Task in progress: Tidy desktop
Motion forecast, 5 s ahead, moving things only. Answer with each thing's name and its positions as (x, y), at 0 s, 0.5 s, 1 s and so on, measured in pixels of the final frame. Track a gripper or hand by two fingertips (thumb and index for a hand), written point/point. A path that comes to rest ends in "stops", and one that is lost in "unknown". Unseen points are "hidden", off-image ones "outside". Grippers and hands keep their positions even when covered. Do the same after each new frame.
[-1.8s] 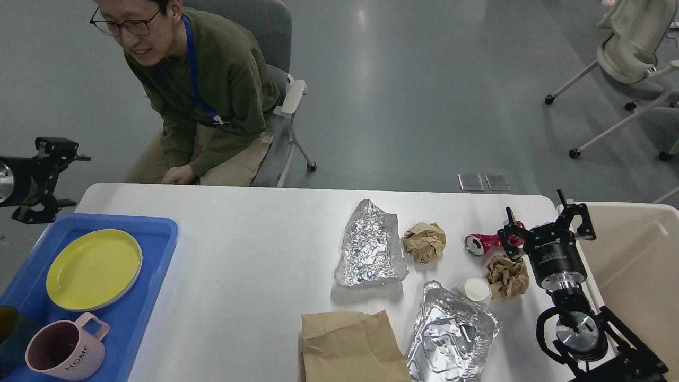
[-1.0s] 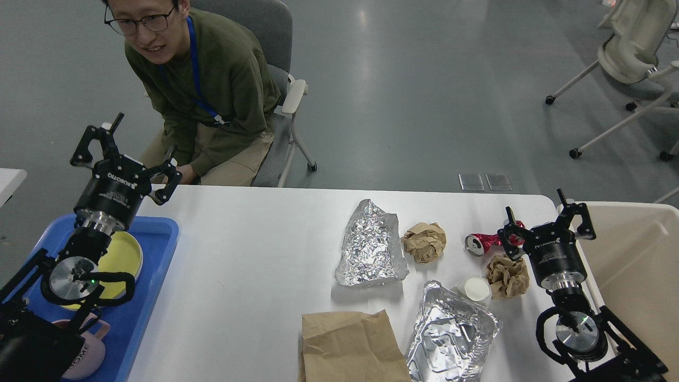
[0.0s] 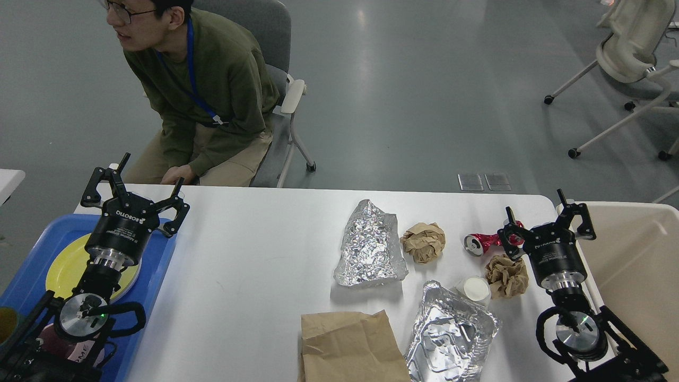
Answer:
robot's left gripper: (135, 154)/(182, 176) (137, 164)/(184, 185) (121, 178)/(169, 195) (118, 187)/(165, 203) stops
robot's right gripper: (556, 185)/(510, 202) (556, 185)/(510, 202) (556, 185)/(510, 202) (556, 186)/(510, 202) (556, 186)/(510, 202) (556, 185)/(510, 202) (556, 184)/(510, 201) (602, 170)/(551, 186) (602, 176)/(552, 193) (586, 179)/(539, 197) (590, 167)/(542, 187)

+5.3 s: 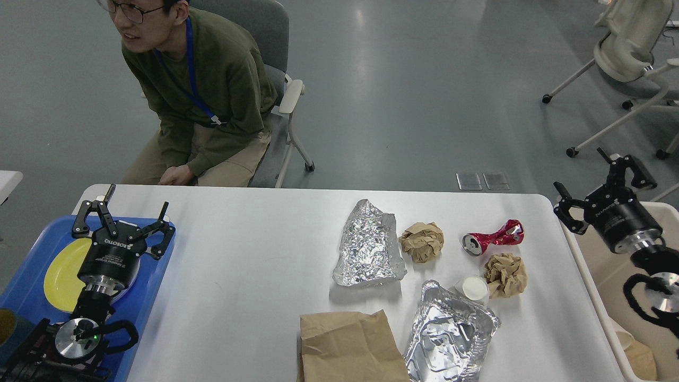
brown paper bag: (355, 359) (355, 359) (355, 359) (355, 359) (355, 359) (355, 359) (355, 359) (355, 359) (344, 361) (339, 362) (334, 358)
robot's right gripper: (597, 151)/(555, 181) (529, 150)/(537, 190) (507, 197)/(557, 214) (488, 230)/(550, 228) (493, 259)/(549, 263) (394, 305)/(444, 310) (367, 350)/(413, 346) (367, 362)/(400, 358) (355, 366)/(380, 363) (358, 367)/(358, 367) (358, 359)/(358, 359)

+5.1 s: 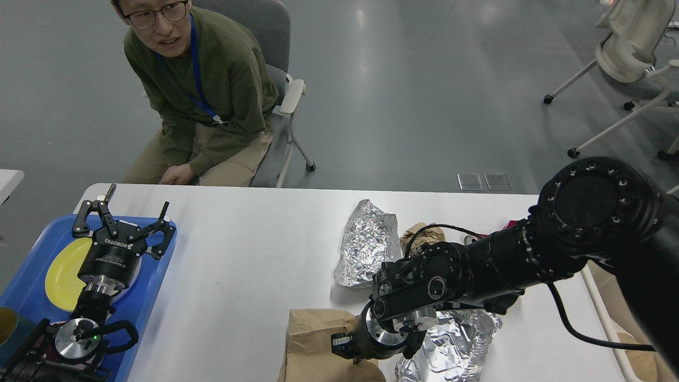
brown paper bag: (332, 357) (348, 336) (406, 291) (522, 232) (603, 230) (637, 286) (644, 304) (640, 319) (638, 343) stops
seated person's hand: (169, 171)/(161, 184) (169, 171)/(161, 184) (170, 170)/(163, 184) (175, 168)/(167, 183) (182, 162)/(176, 183) (183, 158)/(178, 183) (185, 157)/(180, 182) (184, 163)/(180, 184) (183, 170)/(181, 186) stops
robot's right gripper: (357, 359)/(357, 359) (361, 341)/(361, 341) (411, 272)/(411, 272) (548, 216)/(548, 216) outside outside (649, 319)/(649, 319) (637, 305)/(677, 340) (639, 298)/outside (584, 249)/(638, 267) (517, 233)/(578, 240)

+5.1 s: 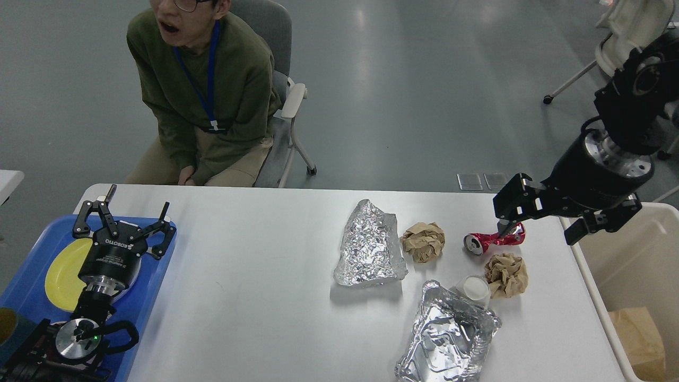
aluminium foil tray: (448, 340) (448, 340) (448, 340) (448, 340) (448, 340) (447, 340) (446, 341) (471, 330) (539, 293) (594, 259) (648, 283)
white paper cup: (473, 297) (473, 297) (473, 297) hidden hidden hidden (438, 264) (453, 267) stops
robot's right gripper: (510, 233)/(572, 240) (489, 220)/(551, 226) (480, 254)/(539, 262) (423, 308)/(471, 318) (398, 320)/(438, 332) (408, 341)/(412, 342) (407, 346)/(407, 346) (418, 343)/(418, 343) (487, 265)/(487, 265) (540, 242)/(540, 242) (633, 238)/(633, 238)

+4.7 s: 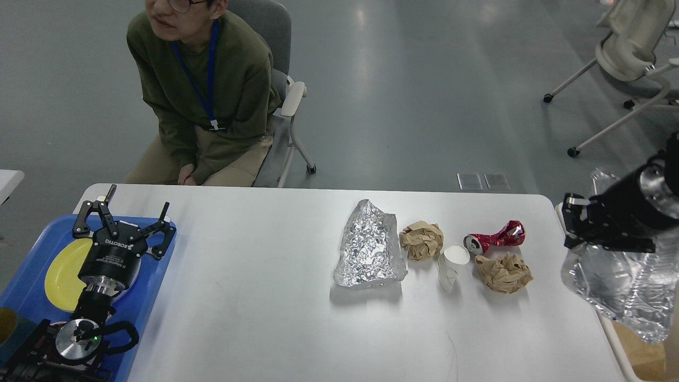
aluminium foil tray: (624, 260) (668, 303) (656, 305) (641, 320) (632, 331) stops
robot's right gripper: (578, 243)/(578, 243) (649, 264)/(649, 264) (627, 293)/(627, 293) (611, 284)/(656, 306) (612, 281)/(656, 305) (584, 261)/(632, 282) (523, 258)/(578, 272) (469, 247)/(529, 250) (458, 243)/(517, 245) (458, 243)/(518, 245) (395, 249)/(443, 266)

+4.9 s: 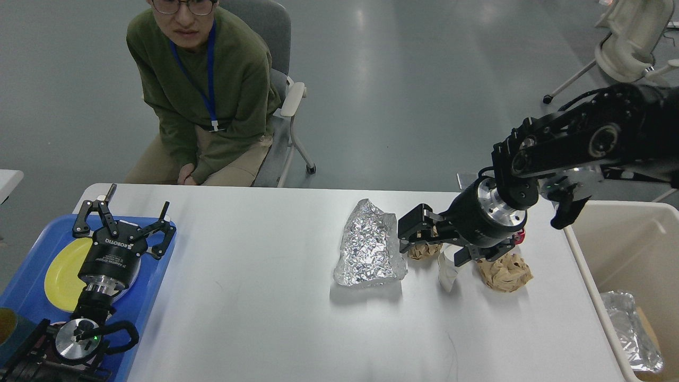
crinkled foil sheet: (370, 247) (370, 247) (370, 247) (370, 247) (370, 247) (365, 246) (365, 240) (430, 234) (491, 234) (561, 245) (631, 256)
robot's right gripper: (407, 250)/(458, 260) (403, 222)/(427, 263) (384, 252)/(393, 294) (363, 255)/(371, 291) (367, 268)/(372, 286) (369, 282)/(369, 282) (358, 276)/(358, 276) (411, 266)/(411, 266) (539, 252)/(539, 252) (649, 244)/(649, 244) outside

